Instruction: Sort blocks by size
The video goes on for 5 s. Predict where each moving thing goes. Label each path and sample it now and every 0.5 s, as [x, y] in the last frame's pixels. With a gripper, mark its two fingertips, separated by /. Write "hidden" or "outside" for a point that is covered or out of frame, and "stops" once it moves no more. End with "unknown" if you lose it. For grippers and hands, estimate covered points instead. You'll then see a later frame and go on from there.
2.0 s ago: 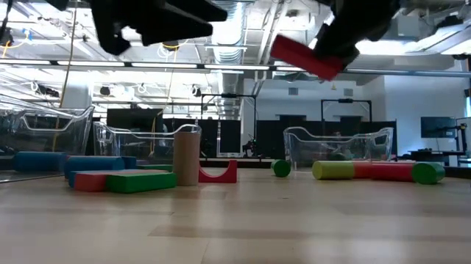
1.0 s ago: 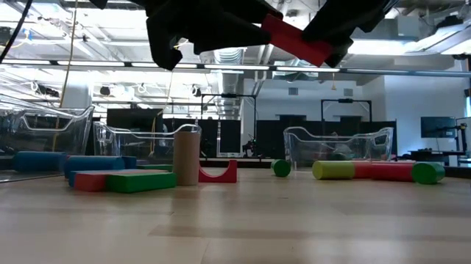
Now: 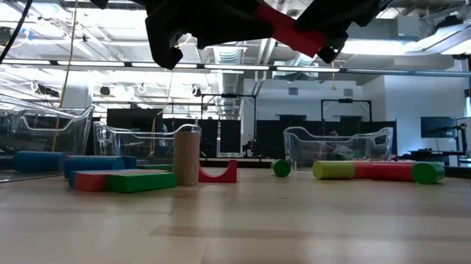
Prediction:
red rectangular block: [289, 30] [290, 28] [275, 59] [236, 61] [193, 56] [166, 83] [156, 111] [147, 135] [146, 142] [148, 149] [157, 154]
robot's left gripper: [277, 22]/[271, 33] [276, 24]/[272, 32] [263, 51]/[259, 58] [229, 56]/[226, 61] [186, 50]/[185, 52] [161, 79]/[161, 80] [150, 106]/[150, 107] [143, 129]/[144, 130] [142, 133]/[142, 134] [141, 132]/[143, 134] [146, 114]/[148, 115]
robot's right gripper: [298, 26]/[291, 45] [296, 23]/[289, 42] [303, 28]/[291, 55] [316, 56]/[304, 77] [334, 56]/[318, 79] [340, 52]/[323, 75] [341, 50]/[324, 74] [341, 50]/[324, 74] [341, 51]/[324, 74] [318, 62]/[310, 74] [313, 39]/[308, 52]

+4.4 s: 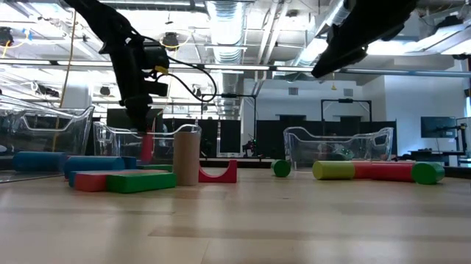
red rectangular block: [146, 148] [155, 153] [163, 159] [170, 163] stops
small blue block: [127, 164] [127, 164] [127, 164] [127, 164] [127, 164] [127, 164] [127, 164] [127, 164] [129, 164] [145, 148] [164, 129]
robot's left gripper: [141, 133]/[142, 134] [146, 119]/[147, 120] [149, 97]/[151, 97] [158, 89]/[157, 87] [170, 62]/[162, 59] [181, 91]/[170, 90] [140, 138]/[130, 137] [136, 143]/[128, 143] [127, 165]/[119, 165] [136, 166]/[133, 166] [159, 153]/[157, 153]
robot's right gripper: [323, 60]/[313, 75] [313, 45]/[308, 57] [313, 32]/[307, 47] [315, 28]/[309, 44] [316, 28]/[309, 45] [331, 18]/[320, 39] [335, 16]/[323, 37] [336, 34]/[324, 52] [339, 45]/[327, 61] stops

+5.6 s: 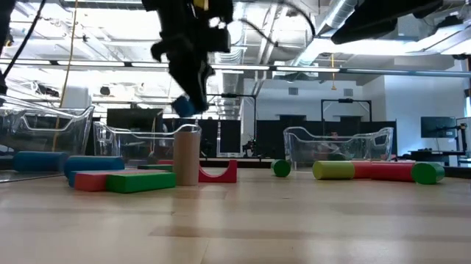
small blue block: [187, 106] [216, 40] [229, 9] hidden hidden hidden hidden hidden hidden hidden hidden
robot's left gripper: [202, 109]/[200, 108] [233, 41]/[231, 38] [249, 3]/outside outside outside outside outside outside outside outside outside
robot's right gripper: [347, 25]/[332, 40] outside/[311, 5] outside outside outside outside outside outside outside outside outside

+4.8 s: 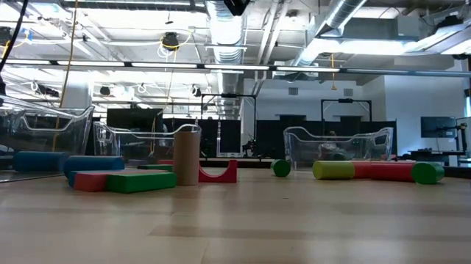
small blue block: hidden [267, 4] [286, 59] [304, 102] [323, 137] [330, 152] [330, 153] [329, 155] [323, 163] stops
robot's left gripper: outside outside [175, 35]/[158, 17] [156, 76]/[130, 59] [139, 64]/[101, 45] [133, 62]/[92, 45] [140, 64]/[102, 49] [140, 64]/[102, 49] [140, 64]/[103, 49] [163, 51]/[142, 46] [157, 8]/outside
robot's right gripper: outside [262, 1]/outside [279, 74]/[281, 71] [309, 102]/[311, 101] [324, 139]/[326, 139] [323, 148]/[325, 148] [322, 148]/[325, 148] [321, 148]/[325, 148] [316, 139]/[322, 139] [308, 107]/[313, 109] [304, 87]/[308, 91]

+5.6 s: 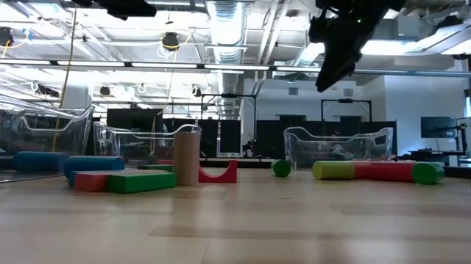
robot's left gripper: [154, 11]/[140, 2] [155, 19]/[141, 11] [155, 20]/[140, 11] [155, 20]/[140, 11] [154, 21]/[140, 12] [154, 21]/[140, 12] [154, 21]/[140, 12] [156, 30]/[141, 22] [165, 42]/[150, 38] [165, 38]/[151, 33] [177, 15]/[165, 9]
robot's right gripper: [316, 87]/[318, 92] [332, 105]/[329, 108] [343, 146]/[334, 143] [346, 168]/[336, 164] [339, 167]/[327, 162] [343, 168]/[327, 162] [339, 169]/[325, 163] [340, 185]/[326, 180] [323, 171]/[318, 169] [323, 171]/[317, 168] [292, 122]/[289, 121]

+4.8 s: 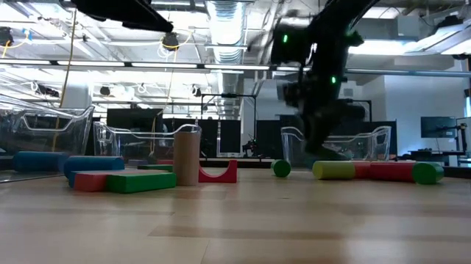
dark green flat block: [325, 153] [272, 65] hidden hidden hidden hidden hidden hidden hidden hidden [188, 14]
robot's left gripper: [171, 28]/[158, 23] outside outside outside outside outside outside outside outside [207, 10]/[206, 8] [180, 46]/[181, 46]
robot's right gripper: [312, 154]/[307, 151] [260, 56]/[259, 57] outside outside outside outside outside outside outside outside [239, 10]/[240, 17]

